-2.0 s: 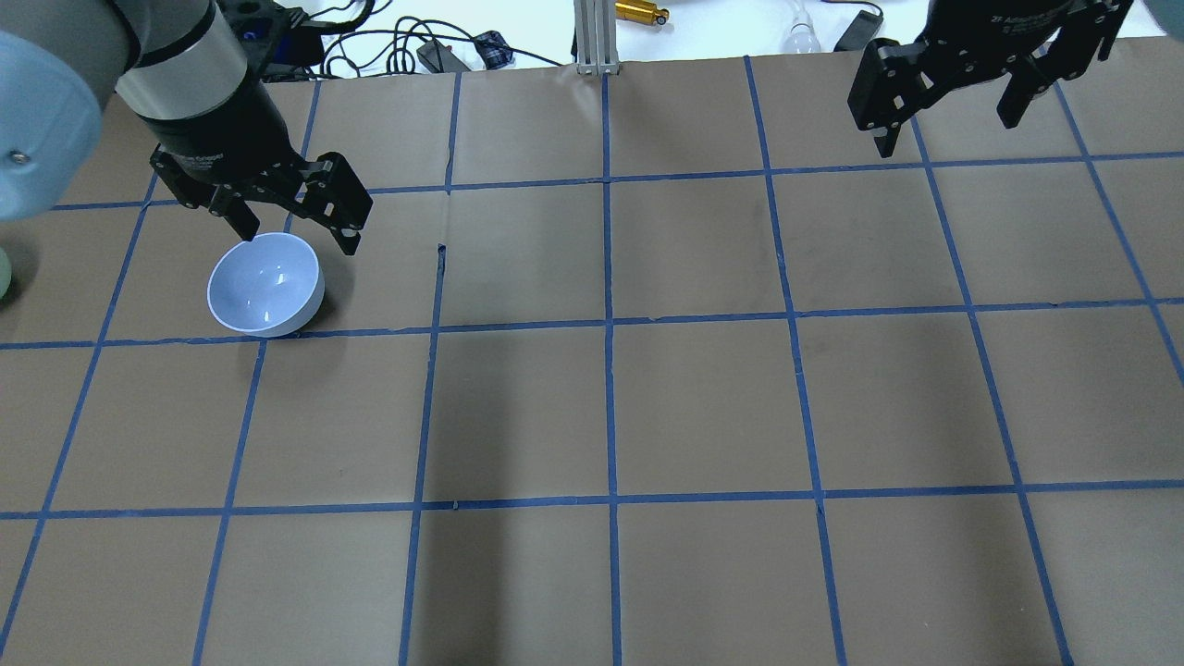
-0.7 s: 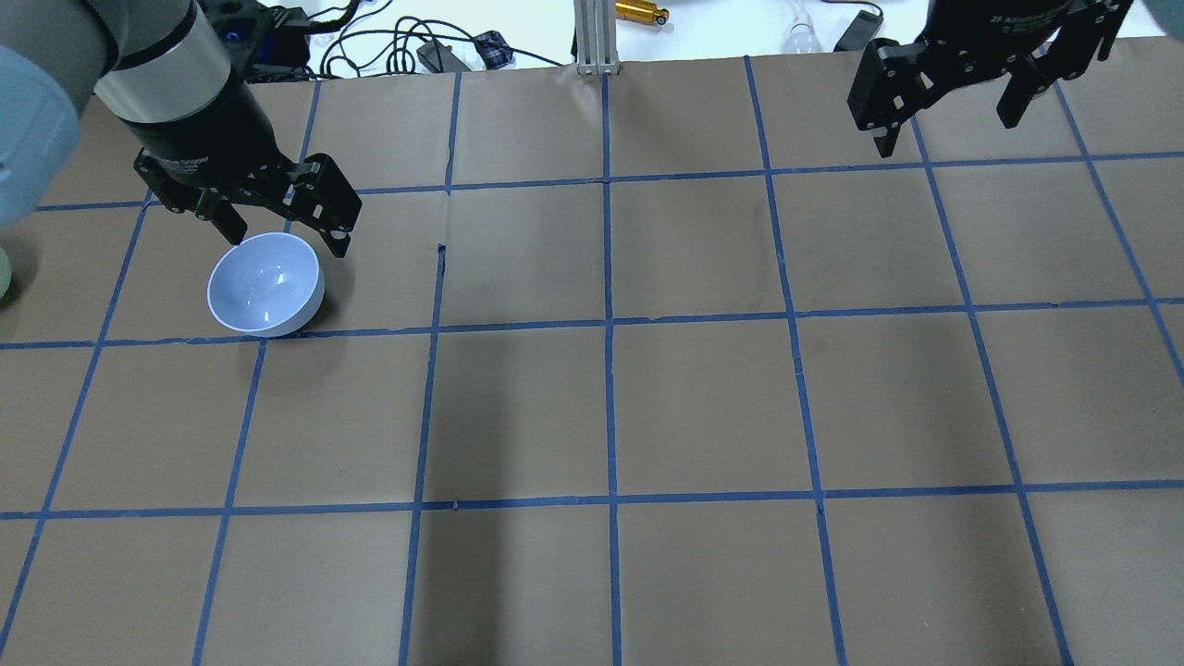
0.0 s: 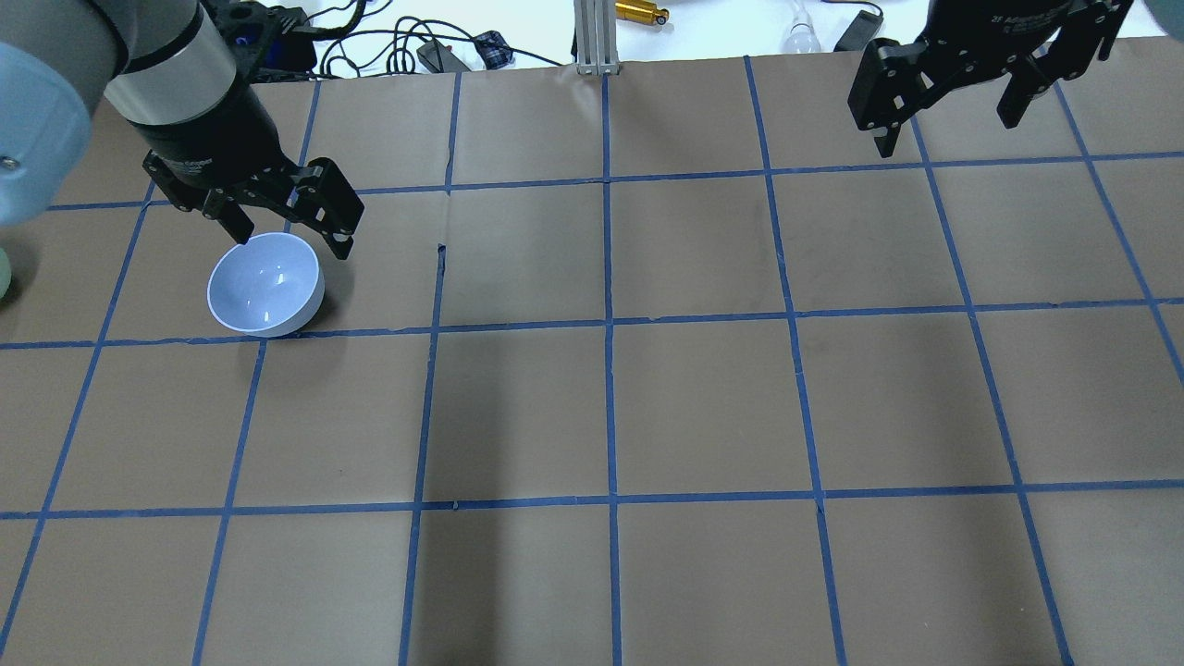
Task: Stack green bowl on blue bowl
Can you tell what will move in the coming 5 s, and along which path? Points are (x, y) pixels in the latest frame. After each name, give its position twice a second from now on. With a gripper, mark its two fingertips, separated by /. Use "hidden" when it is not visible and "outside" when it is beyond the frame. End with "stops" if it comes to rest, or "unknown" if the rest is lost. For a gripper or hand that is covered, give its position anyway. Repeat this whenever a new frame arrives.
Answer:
robot's left gripper: (253, 238)/(344, 250) (192, 229)/(281, 254) (117, 218)/(192, 256) (51, 212)/(105, 258) outside/(5, 274) outside outside outside outside outside outside

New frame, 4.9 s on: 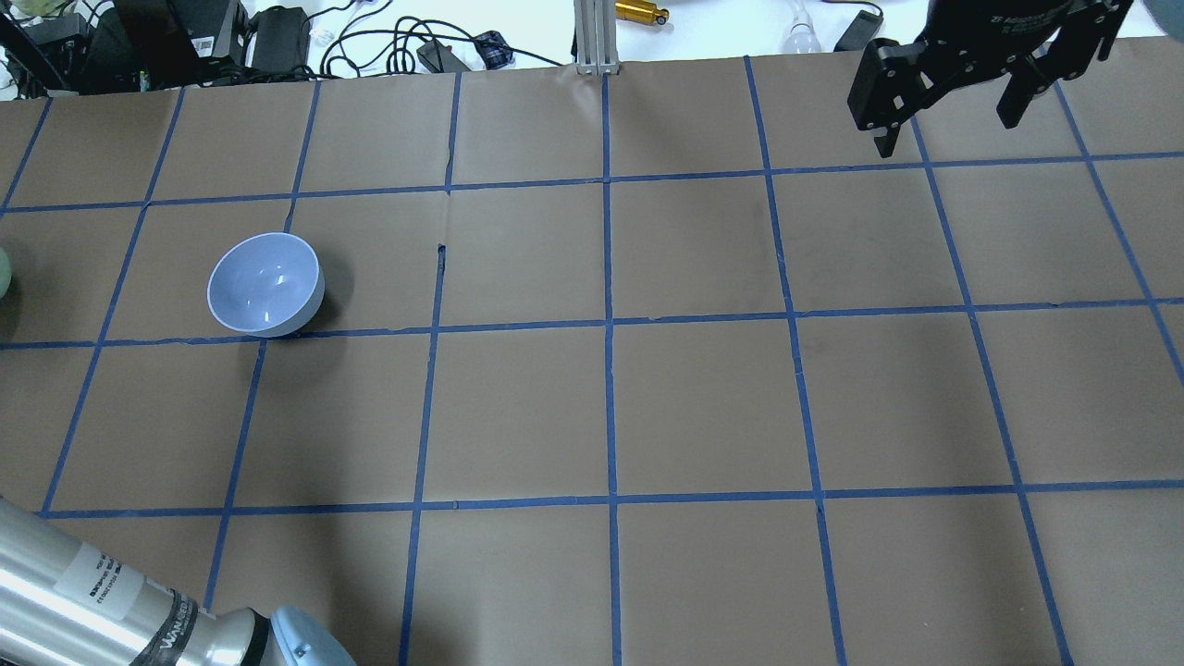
green bowl: (0, 274) (0, 274) (0, 274) hidden hidden hidden hidden hidden (0, 198) (42, 174) (121, 167)
robot's left gripper: outside outside outside outside outside outside outside outside outside (38, 218)/(39, 222) (146, 209)/(148, 212)

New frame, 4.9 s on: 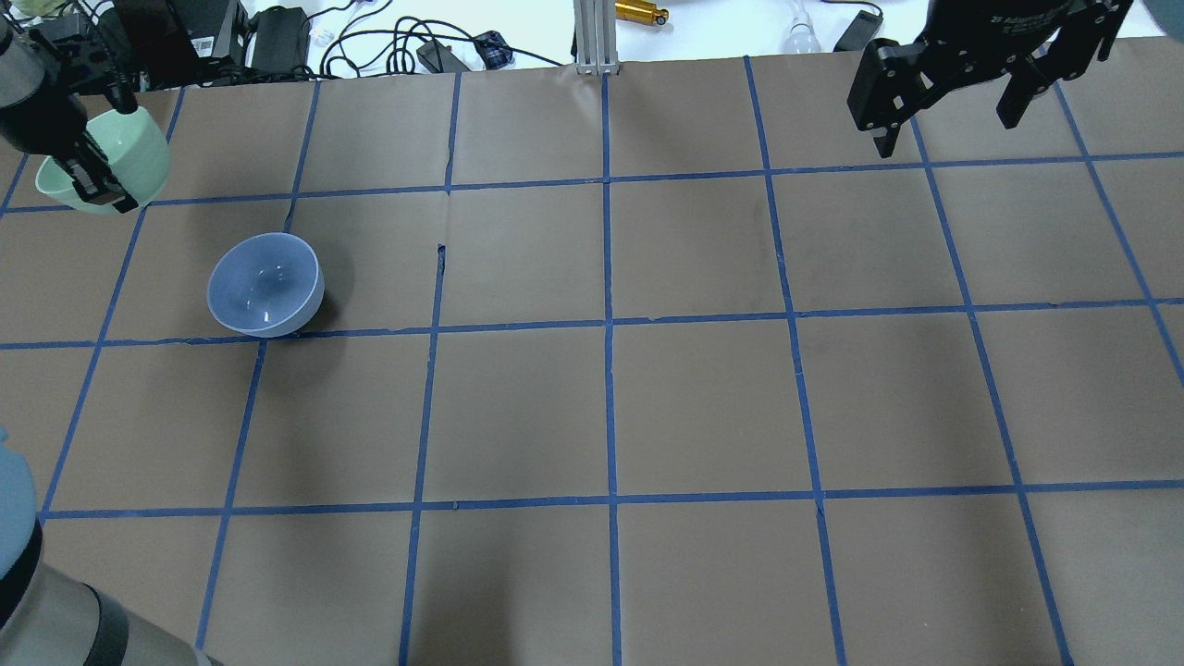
green bowl: (107, 161) (183, 197) (213, 228) (236, 258) (253, 278) stops
robot's left gripper: (129, 208)/(131, 211) (217, 237)/(219, 240) (247, 282)/(250, 284) (261, 297)/(263, 300) (262, 291)/(278, 308) (249, 249)/(295, 289) (237, 229)/(304, 252) (245, 212)/(326, 224) (261, 194)/(351, 201) (269, 206)/(362, 215) (268, 212)/(361, 221)

